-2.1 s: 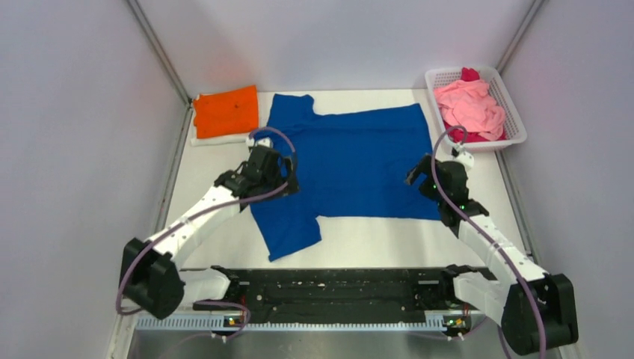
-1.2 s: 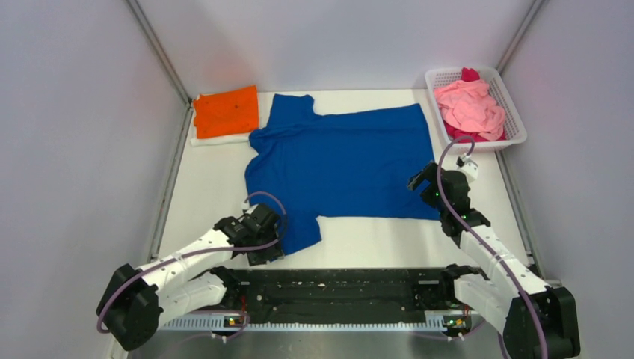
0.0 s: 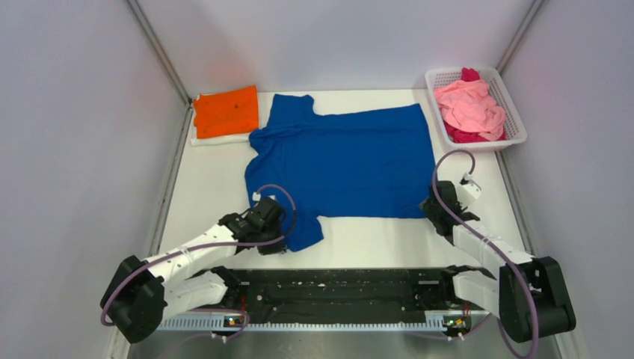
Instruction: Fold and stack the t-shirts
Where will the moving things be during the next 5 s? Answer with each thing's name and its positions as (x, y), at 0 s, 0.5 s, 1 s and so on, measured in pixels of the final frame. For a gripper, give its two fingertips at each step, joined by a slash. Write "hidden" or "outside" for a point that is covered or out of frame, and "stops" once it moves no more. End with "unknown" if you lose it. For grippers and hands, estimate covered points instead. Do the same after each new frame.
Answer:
blue t-shirt: (337, 169) (337, 171) (336, 181) (336, 182) (340, 175) (340, 163) (339, 161) (339, 161) (339, 161) (337, 163) (335, 184)
robot's left gripper: (284, 250)/(284, 250) (282, 254)/(282, 254) (278, 274)/(278, 274) (288, 263)/(288, 263) (294, 195)/(294, 195) (286, 158)/(286, 158) (283, 150)/(283, 150) (270, 142)/(292, 133) (275, 155)/(297, 143) (280, 186)/(300, 174) (270, 222)/(290, 209)
robot's right gripper: (427, 204)/(437, 213) (432, 217)/(432, 217) (431, 232)/(432, 232) (429, 231)/(429, 231) (425, 211)/(425, 211) (431, 187)/(431, 187) (430, 177)/(430, 177) (427, 165)/(443, 179) (409, 162)/(431, 179) (383, 177)/(405, 189) (385, 207)/(408, 220)

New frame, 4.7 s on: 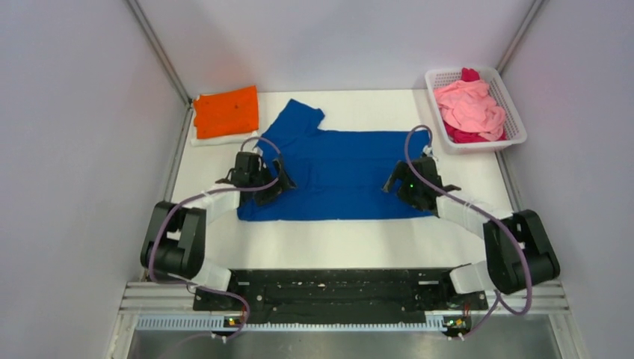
blue t-shirt: (335, 172) (336, 195) (336, 206) stops
robot's left gripper: (276, 199)/(296, 187) (268, 235)/(287, 220) (261, 238)/(281, 222) (257, 173)/(281, 160) (275, 119)/(298, 113) (279, 129)/(297, 127) (288, 132)/(292, 132) (289, 137)/(289, 137) (294, 137)/(294, 137) (292, 149)/(292, 149) (293, 150)/(293, 150)
robot's right gripper: (383, 188)/(406, 200) (389, 220)/(411, 234) (392, 223)/(414, 238) (400, 183)/(425, 197) (398, 174)/(424, 187) (396, 176)/(422, 188) (396, 176)/(421, 187) (409, 161)/(434, 171) (409, 157)/(431, 163) (415, 163)/(429, 167) (419, 166)/(420, 166)

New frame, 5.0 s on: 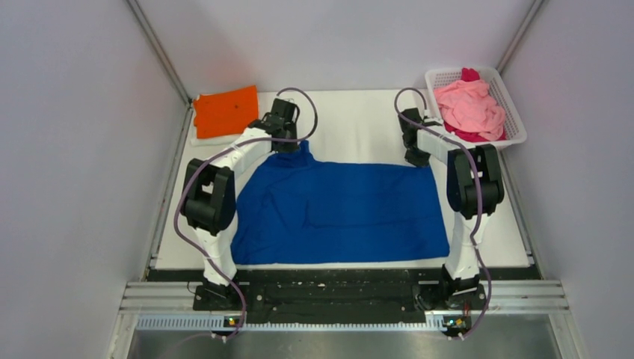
blue t-shirt: (337, 209) (338, 211) (340, 217) (340, 222) (340, 225) (340, 226) (340, 226) (340, 226) (340, 225) (342, 206) (343, 186)
robot's left gripper: (293, 150)/(293, 150) (291, 158)/(291, 158) (278, 184)/(278, 184) (270, 194)/(270, 194) (264, 211)/(264, 211) (263, 237)/(266, 236) (261, 248)/(283, 236) (275, 222)/(298, 210) (269, 223)/(291, 208) (279, 186)/(297, 170) (326, 114)/(334, 97)
robot's right gripper: (420, 166)/(420, 166) (416, 164)/(416, 164) (424, 179)/(424, 179) (425, 183)/(426, 183) (428, 196)/(428, 196) (431, 210)/(442, 215) (431, 191)/(457, 210) (387, 195)/(412, 204) (428, 184)/(452, 201) (373, 188)/(397, 194) (341, 225)/(364, 222)

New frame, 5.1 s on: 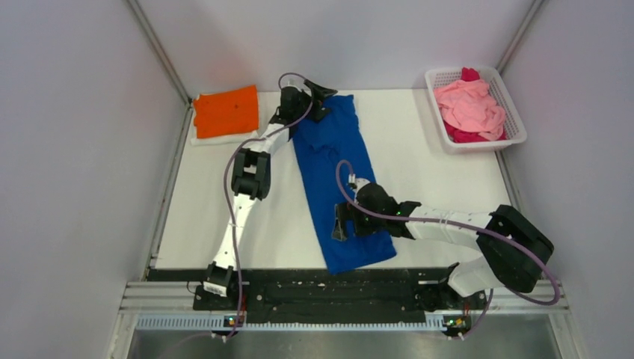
robot's left gripper: (330, 110)/(336, 93) (333, 106)/(339, 89) (318, 114)/(337, 100) (304, 242)/(325, 237) (316, 267)/(329, 266) (318, 269)/(321, 269) (312, 276)/(312, 276) (317, 262)/(327, 261) (317, 265)/(324, 264) (313, 266)/(313, 266) (314, 267)/(314, 267)
robot's right gripper: (333, 235)/(356, 229) (327, 240)/(349, 232) (363, 222)/(389, 221) (378, 252)/(395, 252) (373, 254)/(386, 254) (378, 255)/(382, 255) (383, 255)/(383, 255) (379, 254)/(379, 254) (378, 255)/(379, 255) (381, 256)/(381, 256) (373, 264)/(374, 264)

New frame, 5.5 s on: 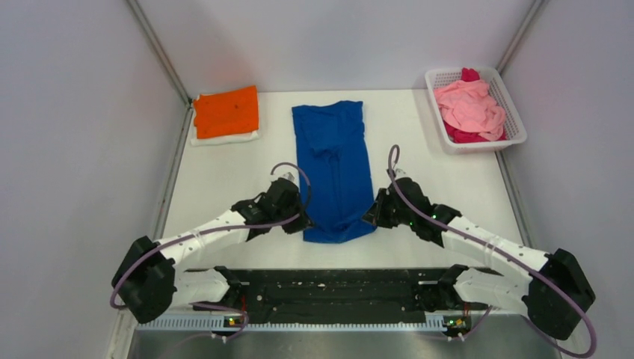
blue t-shirt: (334, 171) (333, 161) (333, 157) (333, 155) (333, 155) (333, 155) (333, 155) (332, 160) (331, 182) (331, 190) (332, 190)
robot's left gripper: (314, 225)/(314, 225) (304, 178)/(304, 178) (305, 167)/(305, 167) (291, 169)/(310, 156) (288, 181)/(308, 168) (296, 208)/(309, 200) (306, 204)/(306, 204) (305, 205)/(305, 205) (290, 209)/(290, 209) (292, 192)/(292, 192) (296, 163)/(296, 163)
robot's right gripper: (363, 217)/(363, 217) (360, 172)/(361, 173) (359, 159)/(359, 159) (352, 152)/(370, 157) (362, 168)/(384, 173) (365, 192)/(385, 199) (362, 198)/(377, 202) (368, 203)/(368, 203) (365, 211)/(365, 211) (369, 198)/(369, 198) (374, 172)/(374, 172)

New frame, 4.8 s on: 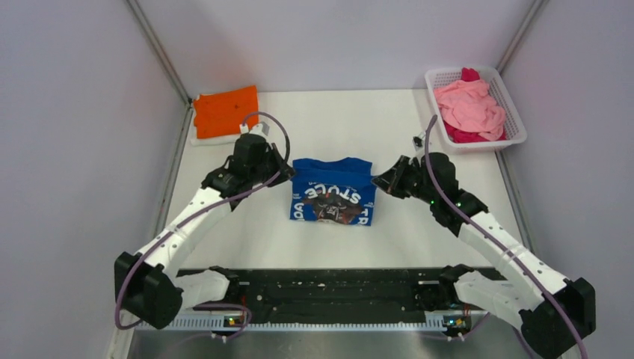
blue t-shirt: (332, 191) (332, 188) (331, 185) (329, 182) (327, 181) (326, 181) (326, 180) (320, 175) (288, 146) (263, 117) (250, 105)
robot's left gripper: (294, 172)/(294, 172) (297, 158)/(297, 158) (301, 156)/(301, 156) (297, 157)/(297, 157) (292, 157)/(292, 157) (278, 169)/(300, 156) (288, 184)/(304, 176) (291, 174)/(292, 173) (265, 129)/(266, 129) (242, 94)/(242, 94) (236, 79)/(236, 79)
robot's right gripper: (374, 179)/(374, 179) (370, 165)/(370, 165) (368, 161)/(368, 161) (364, 157)/(364, 157) (359, 154)/(359, 154) (347, 140)/(367, 146) (368, 160)/(389, 165) (369, 160)/(390, 165) (370, 162)/(392, 166) (374, 163)/(397, 167) (375, 164)/(398, 168)

